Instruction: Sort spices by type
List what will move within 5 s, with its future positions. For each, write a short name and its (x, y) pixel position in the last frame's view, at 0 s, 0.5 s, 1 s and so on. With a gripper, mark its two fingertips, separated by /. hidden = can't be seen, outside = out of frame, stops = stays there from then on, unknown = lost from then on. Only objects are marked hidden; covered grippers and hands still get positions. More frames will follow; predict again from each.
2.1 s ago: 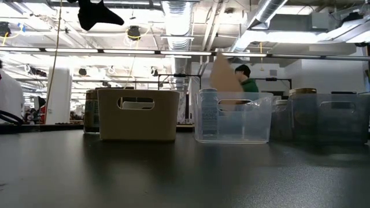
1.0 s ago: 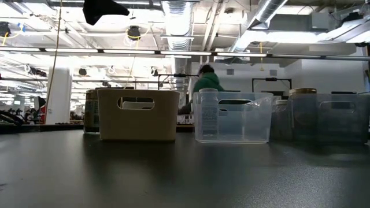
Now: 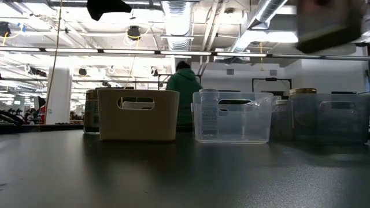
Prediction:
red-lidded spice tin: (328, 16) (253, 15) (216, 10) (210, 11) (207, 19) (206, 20) (206, 20) (205, 22) (198, 25) (178, 33) (156, 42)
robot's left gripper: (132, 8)/outside (131, 8)/outside (153, 17)/(155, 1) (184, 15)/outside (198, 12)/outside (200, 18)/(205, 1) (202, 16)/(206, 3) (202, 16)/(206, 3) (196, 20)/(200, 9) (177, 25)/(180, 16) (153, 34)/(155, 24)
robot's right gripper: (319, 6)/(339, 15) (231, 14)/(242, 21) (217, 3)/(220, 11) (212, 11)/(209, 21) (210, 15)/(207, 24) (210, 14)/(206, 23) (210, 14)/(206, 23) (210, 14)/(207, 26) (219, 0)/(216, 15) outside outside

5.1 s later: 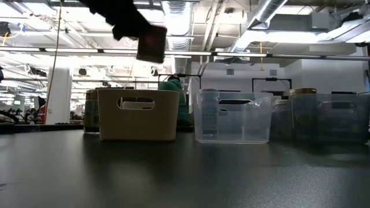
red-lidded spice tin: (152, 44) (149, 74) (152, 94) (155, 105) (153, 104) (149, 106) (146, 108) (145, 109) (143, 110) (140, 110) (137, 111)
robot's left gripper: (149, 40)/(150, 31) (149, 67)/(147, 60) (154, 85)/(151, 81) (156, 96)/(154, 91) (153, 94)/(151, 87) (149, 98)/(146, 92) (146, 104)/(142, 100) (148, 101)/(144, 96) stops

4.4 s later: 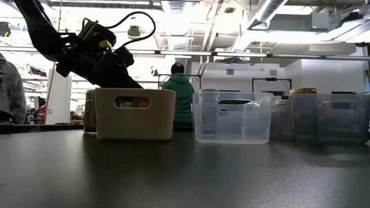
red-lidded spice tin: (141, 110) (138, 111) (135, 112) (131, 112) stops
robot's left gripper: (147, 102)/(145, 96) (147, 103)/(145, 96) (148, 102)/(144, 97) (157, 89)/(155, 82) (163, 65)/(161, 56) (150, 39)/(149, 26) (132, 42)/(133, 30) (128, 40)/(129, 27) stops
robot's right gripper: outside outside outside outside outside outside (249, 6)/(258, 17) (257, 18)/(274, 24) (281, 27)/(301, 33) (294, 44)/(318, 47) (275, 61)/(295, 63)

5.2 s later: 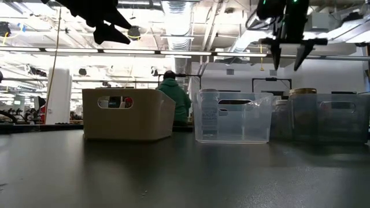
white-capped seasoning jar: (282, 118) (282, 118) (282, 118) (282, 118) (281, 115) (280, 95) (269, 57) (252, 37) (245, 43) (236, 64) (231, 91)
robot's right gripper: (274, 70)/(293, 71) (271, 93)/(289, 92) (273, 104)/(291, 102) (275, 116)/(293, 113) (277, 115)/(291, 113) (274, 93)/(287, 94) (266, 49)/(276, 55) (246, 21)/(251, 30) (249, 35)/(247, 44) (245, 58)/(239, 65) (236, 84)/(232, 88)

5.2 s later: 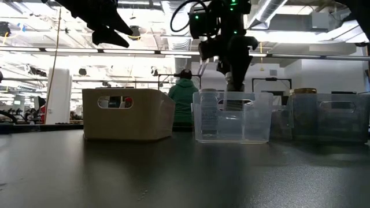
white-capped seasoning jar: (234, 96) (232, 104) (235, 113) (233, 114) stops
robot's right gripper: (239, 89)/(234, 93) (236, 97)/(231, 100) (240, 105)/(235, 107) (237, 107)/(232, 109) (235, 107)/(229, 109) (234, 108)/(230, 110) (235, 108)/(229, 110) (240, 101)/(233, 104) (235, 52)/(238, 61) (248, 17)/(252, 27) (254, 22)/(260, 34)

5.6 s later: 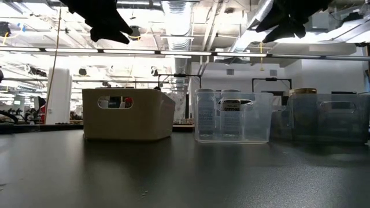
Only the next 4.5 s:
robot's left gripper: (129, 41)/(132, 33) (129, 32)/(131, 24) (140, 38)/(143, 31) (126, 37)/(132, 30) (120, 36)/(131, 28) (93, 25)/(107, 16) (23, 8)/(46, 3) outside/(4, 14) outside outside
robot's right gripper: (256, 31)/(263, 42) (258, 34)/(264, 44) (258, 34)/(264, 44) (259, 36)/(265, 45) (260, 36)/(265, 45) (260, 37)/(265, 45) (262, 38)/(266, 47) (263, 40)/(267, 48) (263, 39)/(267, 48) (261, 36)/(269, 50)

